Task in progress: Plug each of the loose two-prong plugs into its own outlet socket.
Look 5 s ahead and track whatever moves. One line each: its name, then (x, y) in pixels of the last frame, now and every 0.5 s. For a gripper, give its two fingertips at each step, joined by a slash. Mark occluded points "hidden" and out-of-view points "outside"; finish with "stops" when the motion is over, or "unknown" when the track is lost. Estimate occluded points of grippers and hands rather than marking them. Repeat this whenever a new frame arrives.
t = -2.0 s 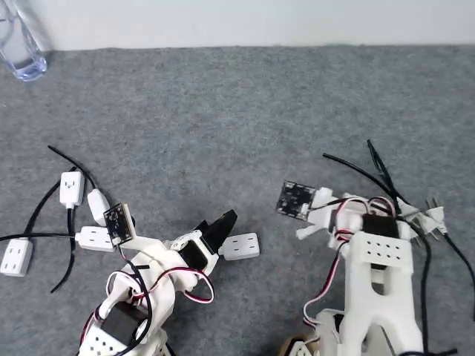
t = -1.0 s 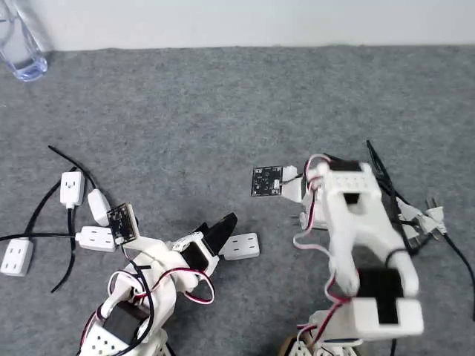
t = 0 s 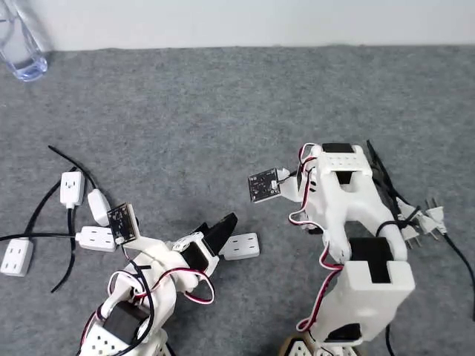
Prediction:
white two-prong plug with black cord: (312, 221) (312, 221) (284, 211) (268, 212) (259, 220) (256, 220) (254, 218) (252, 217) (255, 221) (256, 229) (253, 233)
right gripper: (311, 213)/(313, 232) (310, 214)/(312, 230) (285, 204)/(287, 220) (270, 205)/(272, 221) (261, 212)/(262, 228) (258, 212)/(259, 228) (256, 210)/(258, 226) (255, 210)/(256, 225) (257, 214)/(258, 229) (258, 222)/(260, 237) (255, 226)/(256, 241)

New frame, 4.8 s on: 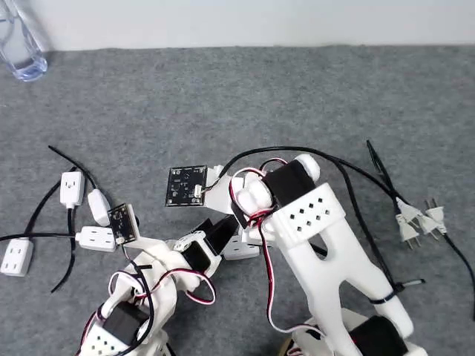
white two-prong plug with black cord: (254, 234) (251, 231) (249, 229) (247, 229) (244, 228) (252, 221) (276, 219) (286, 243) (264, 238) (253, 237) (255, 238)
left gripper: (237, 212)/(209, 219) (234, 210)/(207, 217) (233, 209)/(207, 217) (232, 209)/(206, 217) (229, 208)/(204, 217) (233, 209)/(205, 218) (209, 194)/(181, 207) (137, 198)/(119, 215) (86, 225)/(75, 233) (88, 232)/(76, 236) (89, 232)/(77, 236)
right gripper: (256, 227)/(258, 243) (253, 224)/(254, 239) (252, 222)/(252, 238) (250, 221)/(250, 237) (247, 220)/(246, 236) (255, 214)/(255, 229) (278, 211)/(279, 227) (286, 236)/(289, 251) (266, 230)/(270, 246) (255, 225)/(260, 241) (257, 224)/(261, 240)

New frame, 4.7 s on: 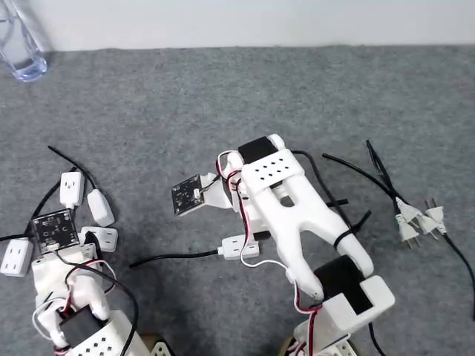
white two-prong plug with black cord: (253, 238) (256, 238) (259, 239) (258, 238) (257, 217) (267, 222) (279, 234) stops
left gripper: (89, 232)/(76, 236) (89, 232)/(77, 236) (90, 233)/(77, 236) (92, 232)/(79, 235) (133, 198)/(105, 207) (154, 192)/(123, 204) (168, 197)/(138, 209) stops
right gripper: (255, 224)/(259, 240) (258, 224)/(262, 240) (261, 225)/(266, 240) (260, 225)/(265, 240) (260, 209)/(262, 225) (270, 215)/(272, 231) (282, 227)/(283, 243) (283, 227)/(284, 248) (281, 224)/(283, 245) (280, 222)/(281, 242) (278, 224)/(280, 242)

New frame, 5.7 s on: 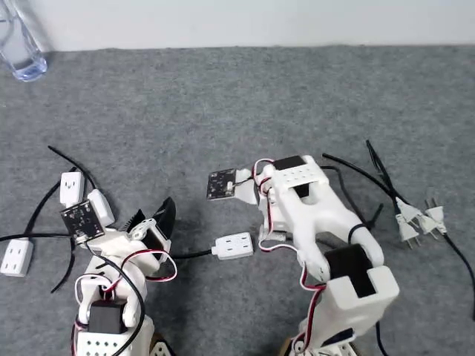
white outlet socket with black cord: (233, 246) (233, 252) (232, 255) stops
white two-prong plug with black cord: (274, 235) (268, 239) (264, 245) (262, 252) (260, 250) (260, 247) (260, 247) (260, 245) (261, 240) stops
right gripper: (276, 225)/(279, 242) (271, 231)/(274, 246) (267, 238)/(270, 253) (265, 246)/(268, 262) (263, 244)/(265, 260) (262, 241)/(264, 257) (262, 241)/(264, 256) (262, 238)/(265, 254) (263, 233)/(266, 248) stops

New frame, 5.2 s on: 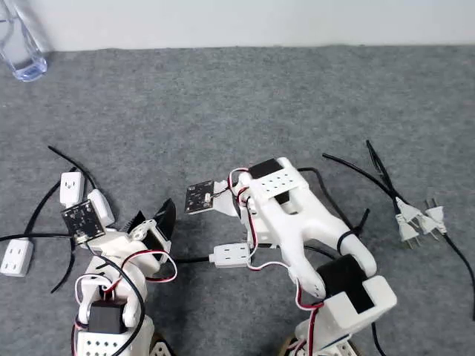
white two-prong plug with black cord: (258, 240) (255, 243) (272, 236) (292, 231) (295, 236) (294, 229) stops
right gripper: (260, 231)/(264, 247) (257, 237)/(261, 252) (274, 228)/(278, 244) (292, 221)/(297, 237) (294, 223)/(299, 238) (292, 212)/(297, 227) (291, 203)/(295, 219) (291, 199)/(294, 216) (291, 209)/(294, 225) (291, 218)/(293, 235) (290, 217)/(292, 234)

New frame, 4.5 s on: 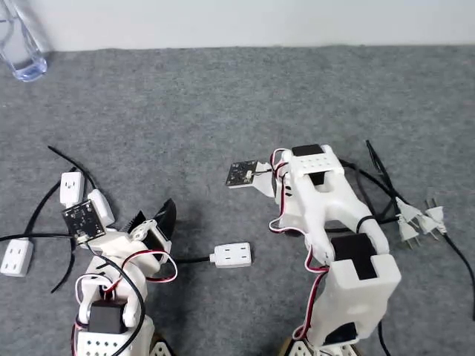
white two-prong plug with black cord: (295, 225) (295, 225) (289, 225) (268, 232) (247, 239) (240, 238) (232, 237) (227, 231) hidden hidden hidden
left gripper: (171, 199)/(141, 211) (171, 199)/(141, 211) (171, 199)/(141, 211) (199, 201)/(170, 212) (228, 203)/(200, 213) (229, 202)/(202, 212) (228, 202)/(200, 212) (224, 198)/(198, 205) (229, 202)/(202, 212) (229, 202)/(202, 212) (179, 200)/(158, 215)
right gripper: (291, 218)/(293, 235) (290, 217)/(292, 234) (286, 217)/(288, 233) (268, 224)/(268, 240) (250, 231)/(249, 247) (243, 231)/(240, 246) (235, 230)/(232, 245) (232, 224)/(228, 240) (231, 214)/(226, 231) (249, 208)/(244, 224) (247, 226)/(246, 242)

